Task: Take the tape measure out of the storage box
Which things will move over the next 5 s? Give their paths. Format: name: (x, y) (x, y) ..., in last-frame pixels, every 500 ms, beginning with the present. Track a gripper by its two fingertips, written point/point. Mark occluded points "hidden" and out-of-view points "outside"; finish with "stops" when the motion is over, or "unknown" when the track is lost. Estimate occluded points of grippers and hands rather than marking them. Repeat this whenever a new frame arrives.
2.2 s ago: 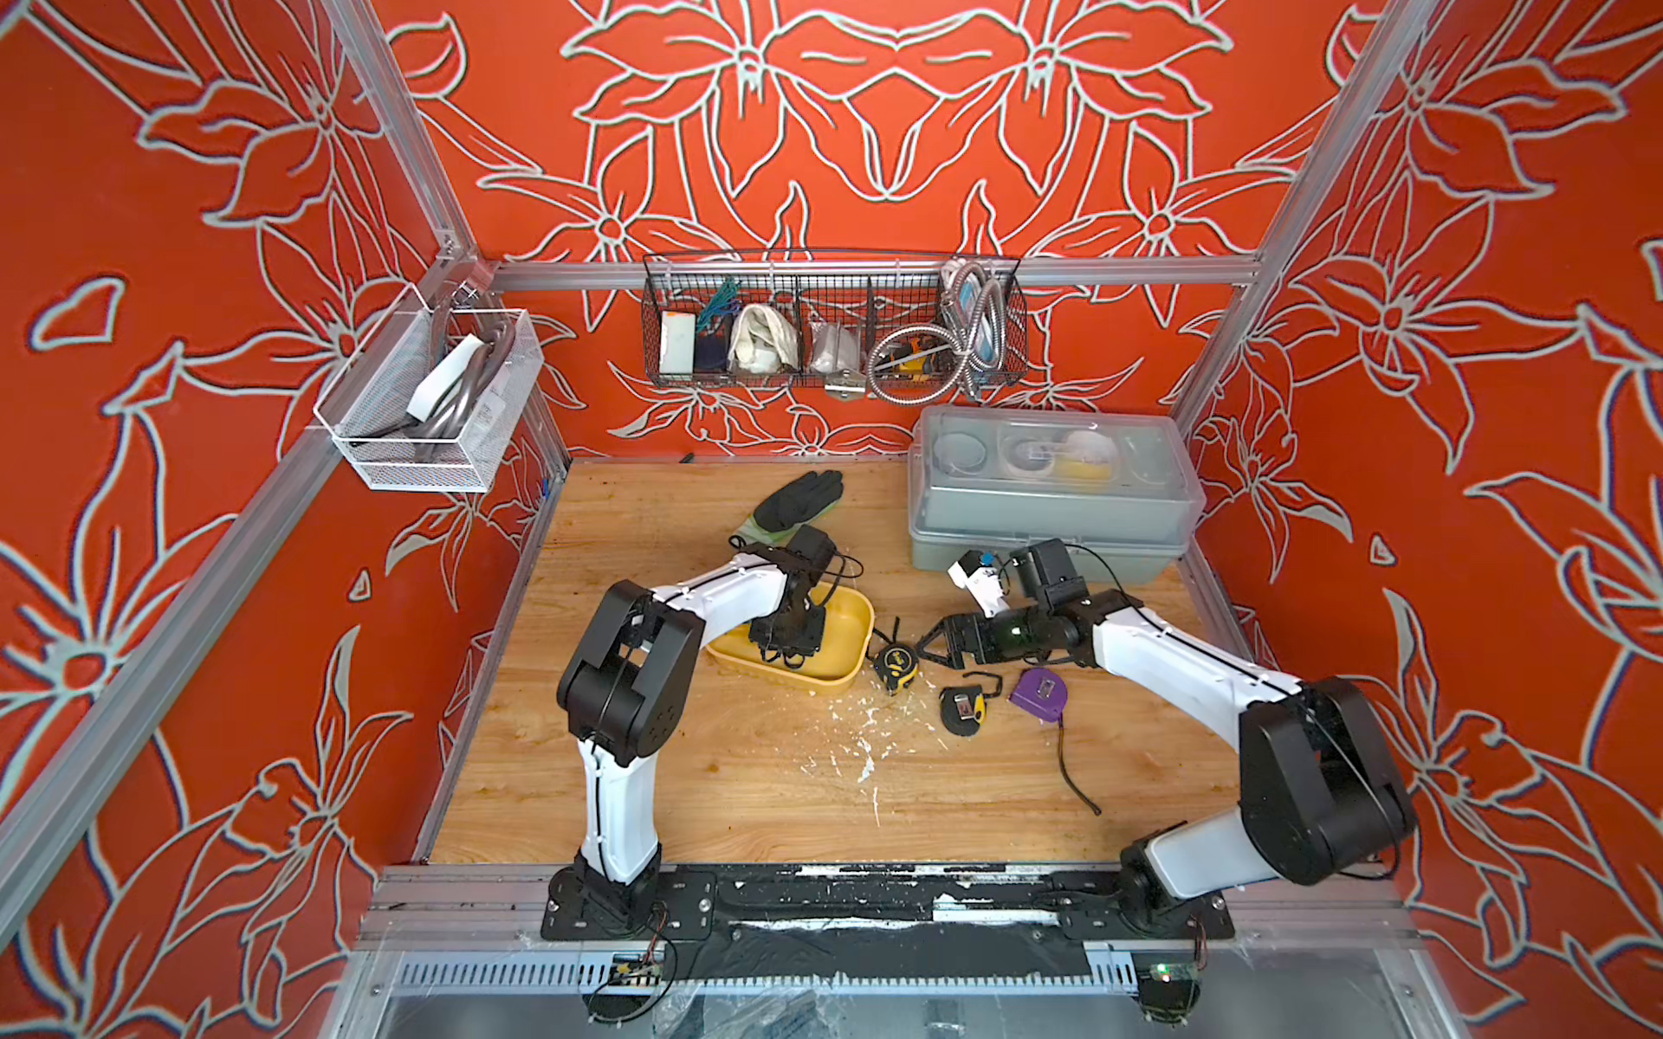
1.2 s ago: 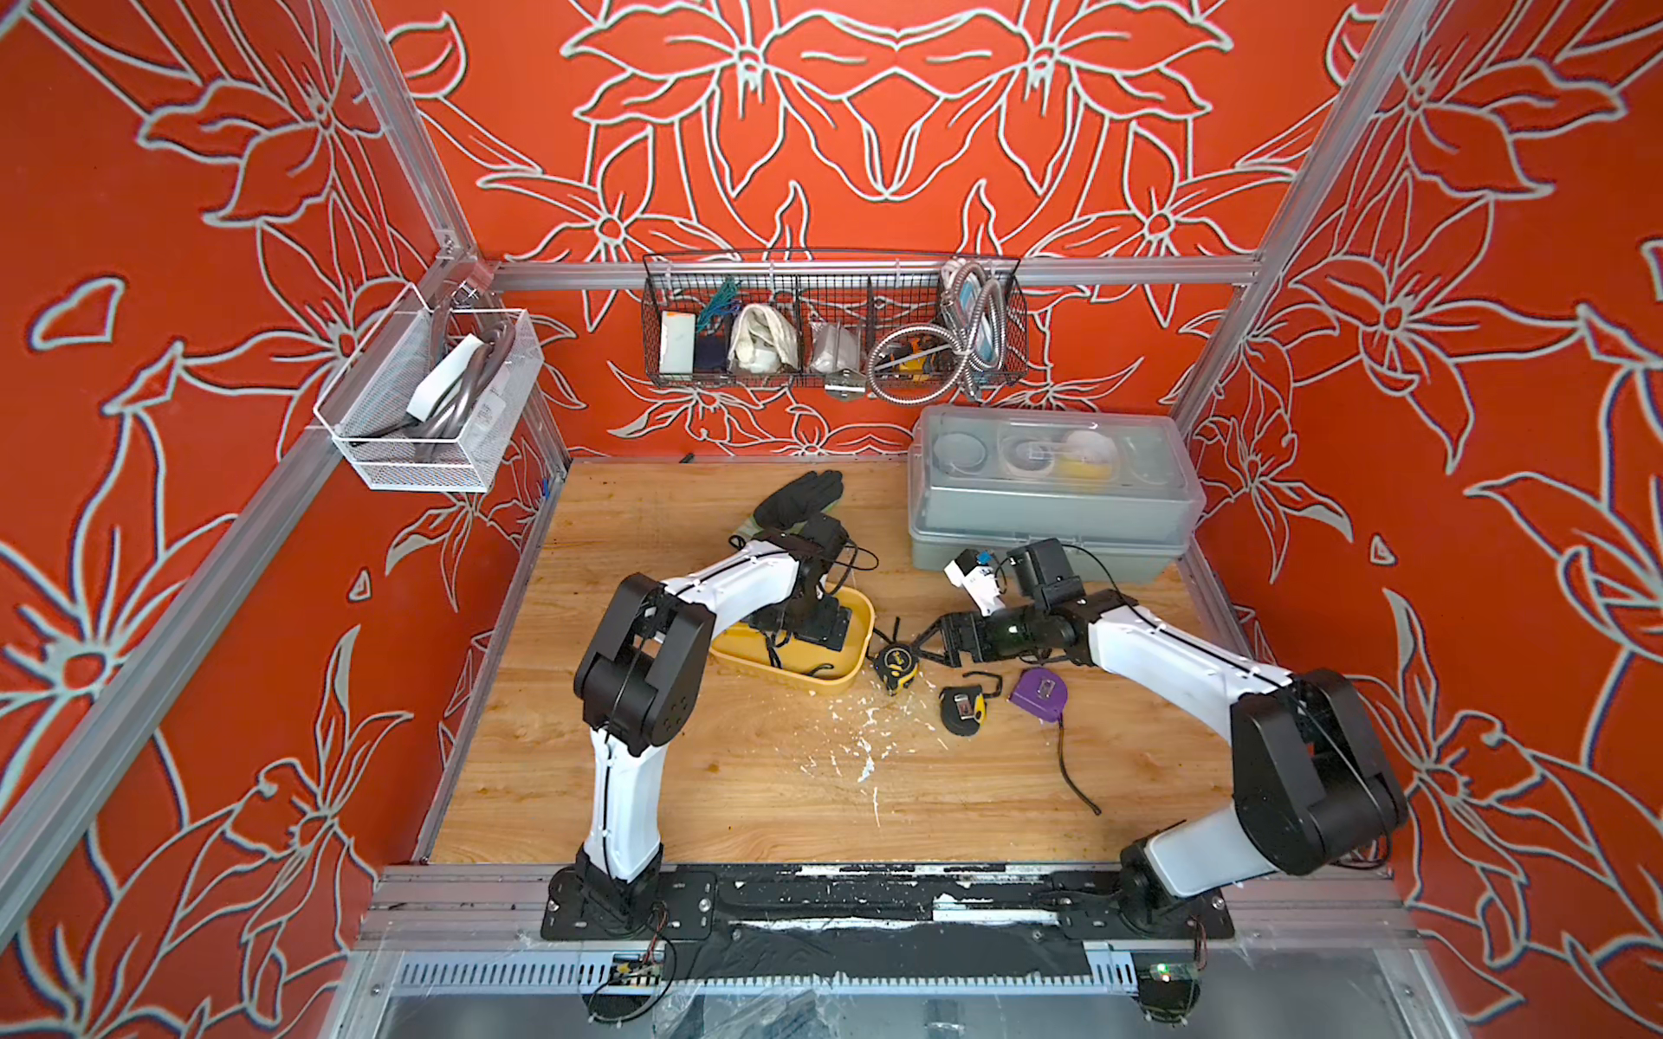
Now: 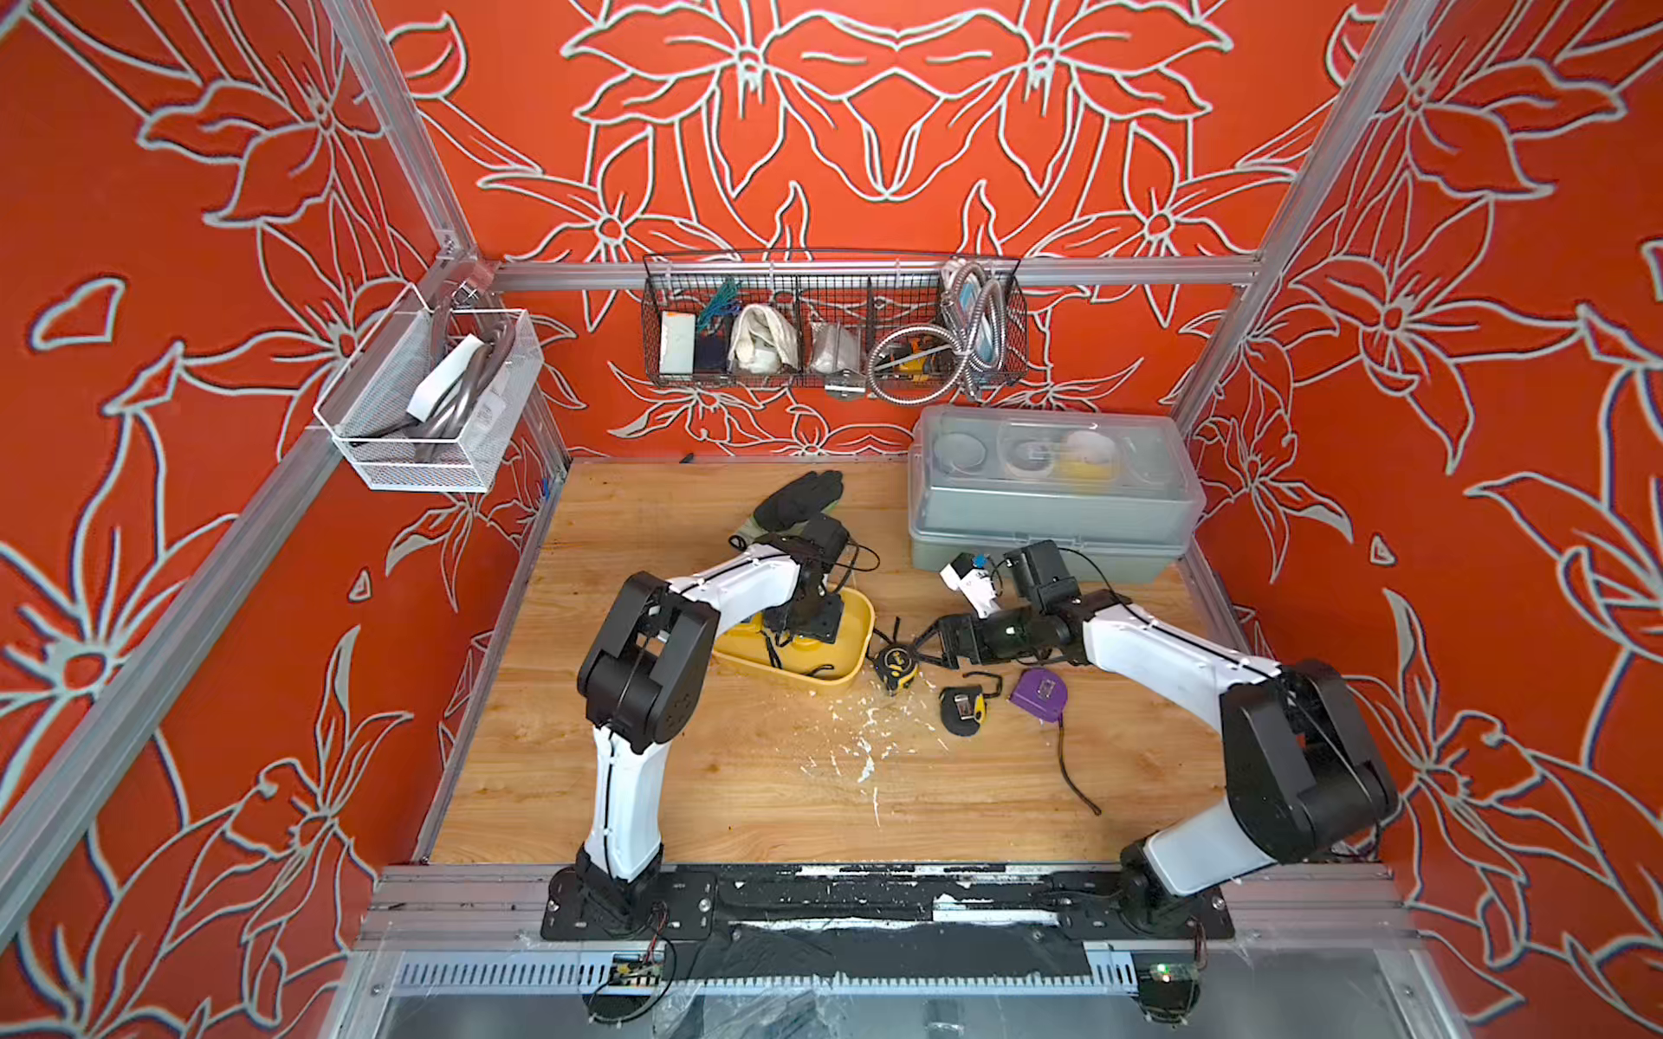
round yellow tape measure: hidden hidden hidden hidden hidden hidden (940, 627) (948, 655) stops
robot's left gripper: (790, 623)/(828, 632) (796, 605)/(837, 618) (815, 637)/(853, 658) (833, 638)/(870, 663) (843, 632)/(879, 657) (827, 619)/(884, 654) (747, 597)/(811, 609) (730, 619)/(792, 627) (722, 631)/(784, 632) (720, 633)/(780, 634) (746, 631)/(799, 631)
robot's right gripper: (911, 652)/(948, 649) (883, 609)/(901, 625) (857, 623)/(870, 644) (849, 640)/(861, 659) (835, 637)/(840, 648) (837, 637)/(840, 643) (930, 614)/(935, 620) (940, 652)/(946, 657) (921, 635)/(948, 647) (939, 622)/(979, 621) (933, 642)/(973, 640)

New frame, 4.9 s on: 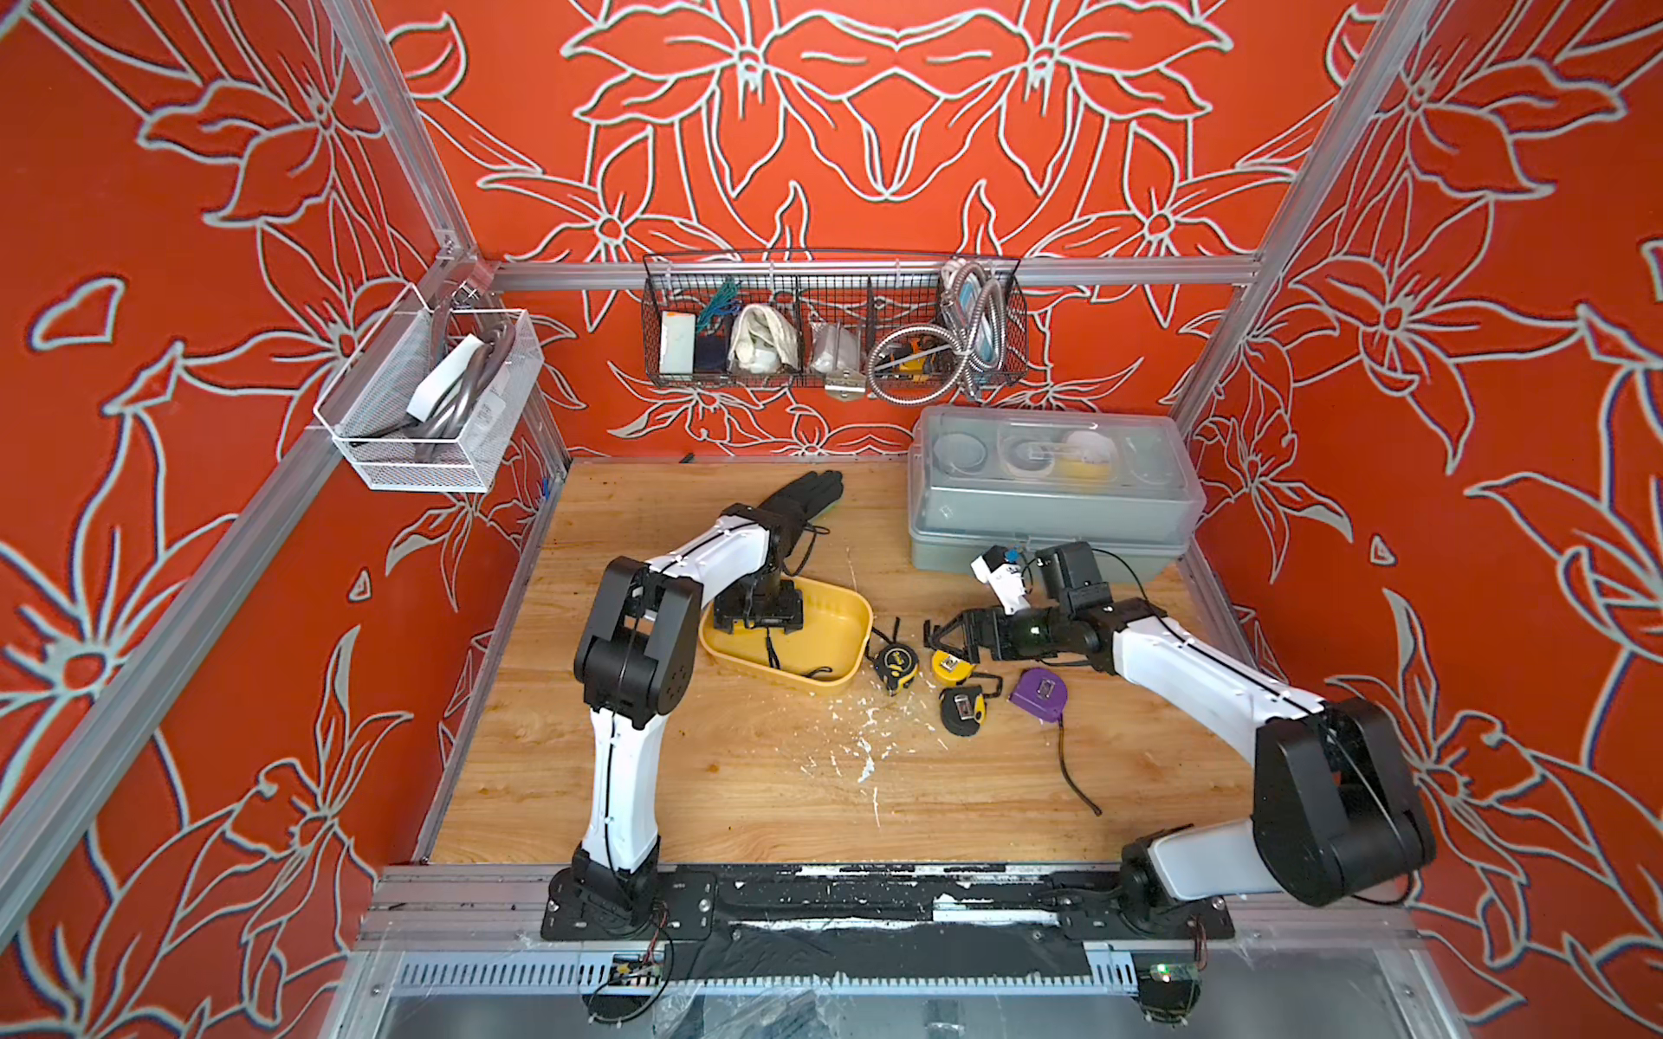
yellow tape measure with long black strap: hidden hidden hidden hidden hidden hidden hidden hidden hidden (935, 688) (933, 736)
robot's left gripper: (733, 631)/(785, 631) (748, 632)/(806, 634) (739, 627)/(796, 615) (754, 619)/(795, 608) (754, 637)/(791, 633) (792, 619)/(830, 633) (820, 639)/(855, 661) (833, 644)/(867, 667) (827, 634)/(875, 665) (701, 561)/(771, 557) (680, 595)/(748, 580)
robot's right gripper: (935, 640)/(975, 639) (929, 646)/(969, 642) (922, 653)/(963, 647) (921, 655)/(962, 647) (908, 657)/(941, 654) (880, 590)/(896, 607) (852, 624)/(861, 640) (845, 640)/(850, 652) (846, 645)/(848, 650) (929, 633)/(931, 640) (941, 749)/(947, 756)

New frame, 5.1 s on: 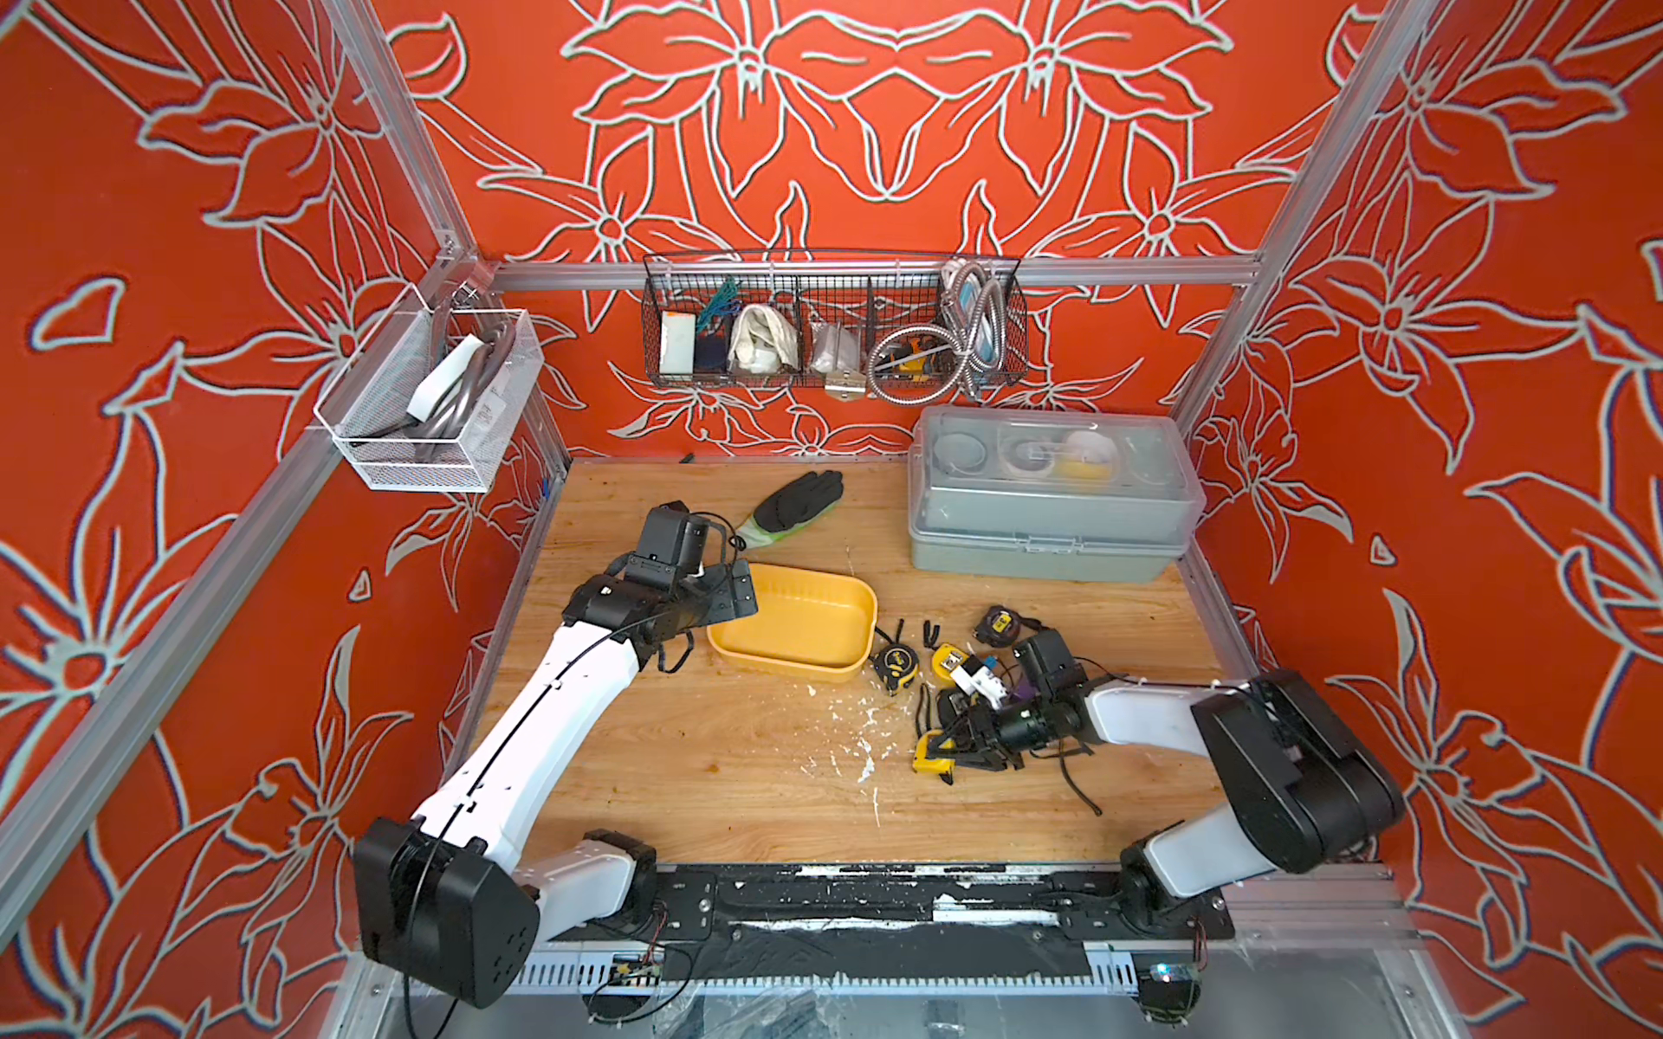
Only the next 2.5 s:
robot's left gripper: (680, 601)/(748, 586) (678, 610)/(746, 596) (630, 626)/(698, 613) (624, 632)/(688, 622) (638, 620)/(700, 614) (639, 617)/(702, 610)
robot's right gripper: (932, 754)/(940, 759) (905, 726)/(940, 733) (986, 609)/(1049, 600) (1105, 626)/(1178, 641) (1068, 606)/(1135, 608) (1051, 610)/(1115, 605)

